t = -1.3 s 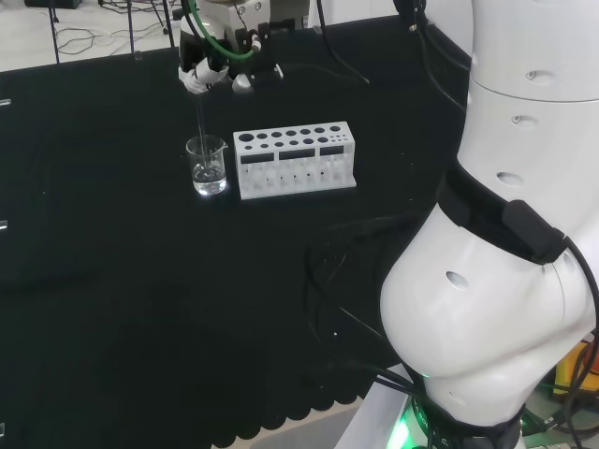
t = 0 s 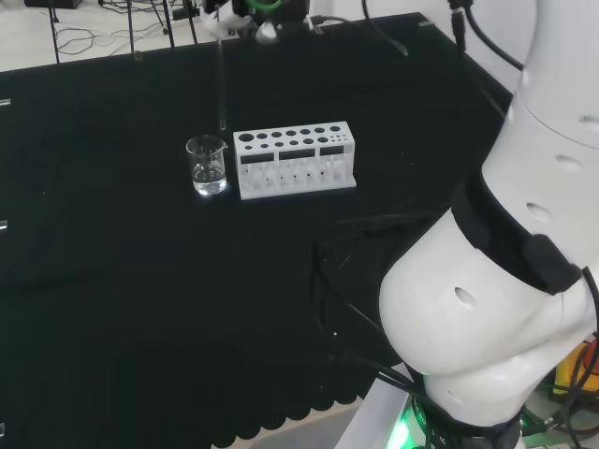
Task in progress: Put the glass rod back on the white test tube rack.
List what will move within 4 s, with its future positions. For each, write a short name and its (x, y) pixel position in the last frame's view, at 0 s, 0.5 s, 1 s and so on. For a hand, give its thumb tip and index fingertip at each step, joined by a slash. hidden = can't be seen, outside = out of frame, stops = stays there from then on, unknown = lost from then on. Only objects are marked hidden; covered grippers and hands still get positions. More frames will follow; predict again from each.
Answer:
clear glass rod: (221, 71) (251, 74) (266, 79) (261, 85) (263, 88) (262, 105) (261, 124) stops
robot hand: (226, 22)/(213, 27) (255, 26)/(244, 31) (270, 31)/(259, 37) (266, 37)/(254, 43) (268, 40)/(256, 46) (266, 59)/(255, 66) (263, 80)/(253, 86) (266, 91)/(251, 79) (268, 97)/(249, 70)

